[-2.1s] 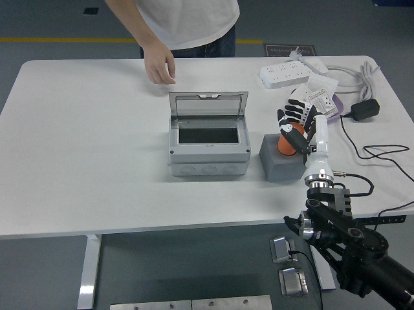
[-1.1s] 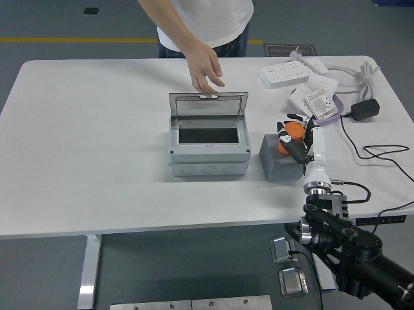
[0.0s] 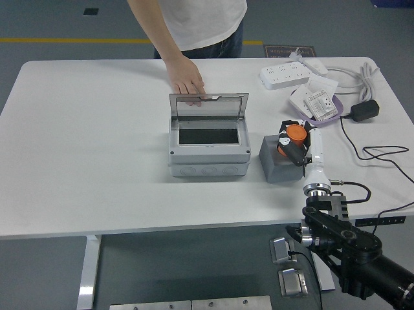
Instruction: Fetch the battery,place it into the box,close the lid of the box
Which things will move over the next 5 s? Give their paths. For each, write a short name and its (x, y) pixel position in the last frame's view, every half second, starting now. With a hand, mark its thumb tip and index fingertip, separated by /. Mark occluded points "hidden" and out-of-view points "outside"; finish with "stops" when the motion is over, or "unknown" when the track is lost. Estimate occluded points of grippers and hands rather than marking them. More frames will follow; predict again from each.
orange cylindrical battery: (292, 140) (292, 140) (288, 137) (286, 131) (284, 125) (279, 122) (271, 129) (252, 137) (231, 136) (218, 134) (209, 131)
five-fingered robot hand: (282, 129)/(283, 123) (282, 129)/(283, 123) (277, 125)/(277, 119) (274, 119)/(273, 112) (270, 113)/(269, 106) (261, 112)/(259, 106) (250, 121)/(249, 117) (232, 133)/(231, 129) (212, 137)/(212, 131) (200, 139)/(199, 133) (190, 138)/(189, 131)
human hand: (203, 85)/(206, 99) (203, 85)/(206, 99) (201, 84)/(204, 98) (201, 84)/(204, 98) (203, 85)/(207, 98) (207, 88)/(211, 103) (208, 90)/(211, 109) stops

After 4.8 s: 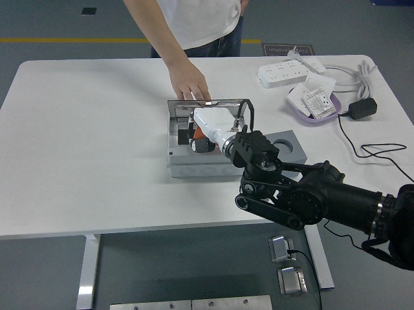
orange cylindrical battery: (210, 134) (207, 127) (201, 123) (199, 126) (202, 124) (204, 123) (191, 133) (195, 141) (196, 143) (197, 148) (197, 149)
five-fingered robot hand: (191, 141)/(190, 134) (190, 134)/(188, 128) (182, 129)/(180, 123) (180, 132)/(179, 125) (182, 130)/(181, 123) (181, 123)/(184, 117) (175, 123)/(180, 112) (176, 105)/(183, 95) (180, 81)/(188, 75) (189, 74)/(197, 70) (188, 72)/(199, 72)
human hand: (204, 90)/(211, 108) (205, 90)/(211, 107) (207, 90)/(202, 101) (212, 90)/(197, 96) (212, 90)/(200, 96) (210, 91)/(199, 97) (210, 91)/(200, 97) (208, 91)/(203, 101) (208, 92)/(207, 111) (209, 96)/(210, 117) (209, 98)/(211, 118)

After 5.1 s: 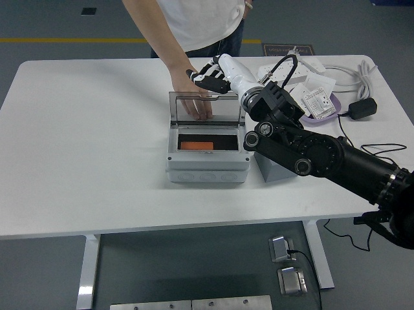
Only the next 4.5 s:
transparent box lid: (208, 108) (208, 108) (208, 117) (208, 117) (209, 121) (210, 132) (210, 143) (210, 145) (204, 137) (202, 133)
five-fingered robot hand: (188, 71)/(199, 73) (186, 74)/(199, 74) (188, 83)/(204, 82) (188, 87)/(205, 86) (188, 103)/(205, 100) (195, 109)/(212, 105) (212, 95)/(229, 92) (266, 66)/(267, 60) (326, 22)/(324, 30) (347, 34)/(343, 35)
human hand: (208, 98)/(211, 118) (208, 98)/(211, 118) (206, 98)/(210, 118) (206, 98)/(210, 118) (207, 101)/(207, 117) (206, 105)/(201, 118) (204, 110)/(199, 125) (192, 113)/(193, 140) (182, 115)/(164, 138) (174, 121)/(162, 136)

